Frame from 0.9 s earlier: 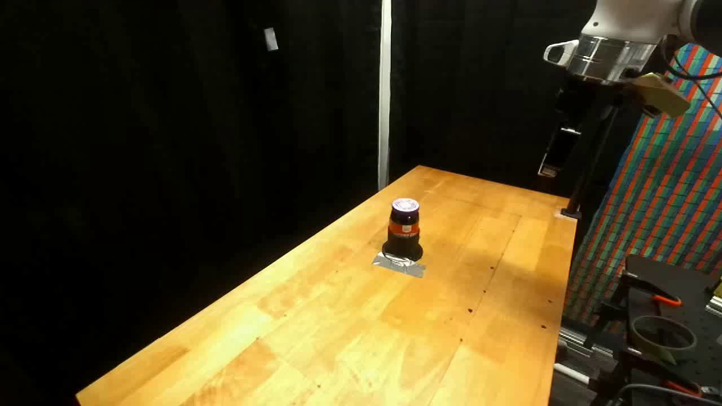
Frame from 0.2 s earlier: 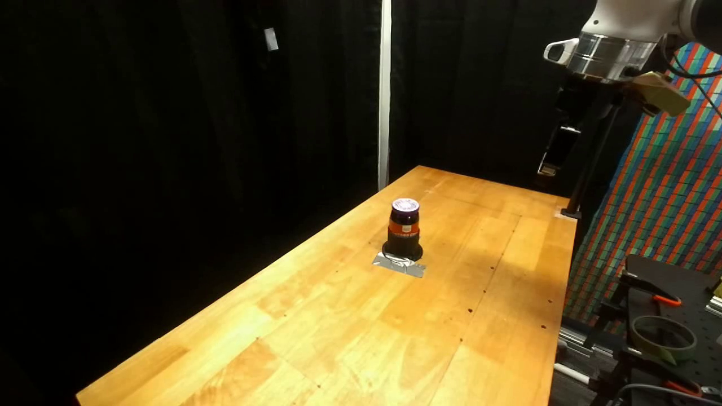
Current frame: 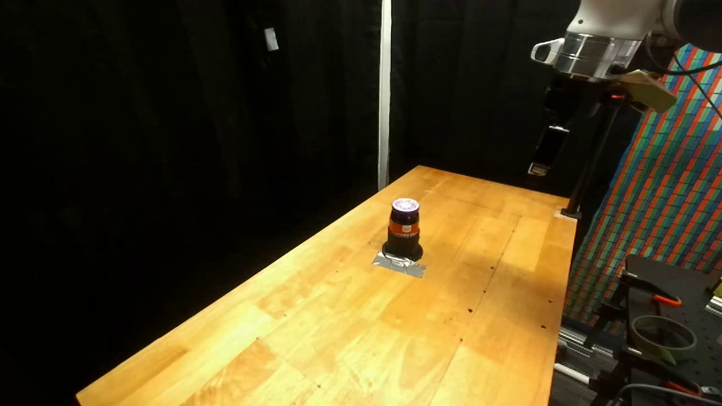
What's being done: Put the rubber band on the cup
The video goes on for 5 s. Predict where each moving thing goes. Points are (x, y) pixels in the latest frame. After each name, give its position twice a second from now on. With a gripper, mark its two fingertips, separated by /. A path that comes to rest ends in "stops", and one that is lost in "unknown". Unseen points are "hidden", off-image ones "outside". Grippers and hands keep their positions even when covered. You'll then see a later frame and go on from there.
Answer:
thin tan rubber band: (538, 169) (452, 170) (396, 189) (387, 196) (394, 199) (399, 202) (400, 205) (407, 208) (415, 215) stops
gripper: (537, 164)/(531, 183) (458, 165)/(442, 181) (405, 185)/(386, 200) (395, 193)/(376, 208) (403, 195)/(385, 211) (408, 199)/(390, 215) (409, 203)/(392, 219) (416, 205)/(399, 221) (435, 210)/(420, 228) (430, 223)/(422, 234) (428, 232)/(426, 234)

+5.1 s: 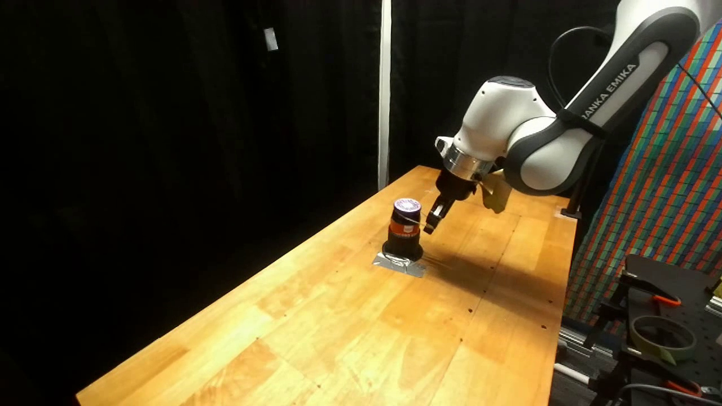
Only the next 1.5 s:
gripper: (428, 231)/(427, 233) (430, 221)/(428, 223) (432, 210)/(430, 211) (435, 215)/(434, 216)

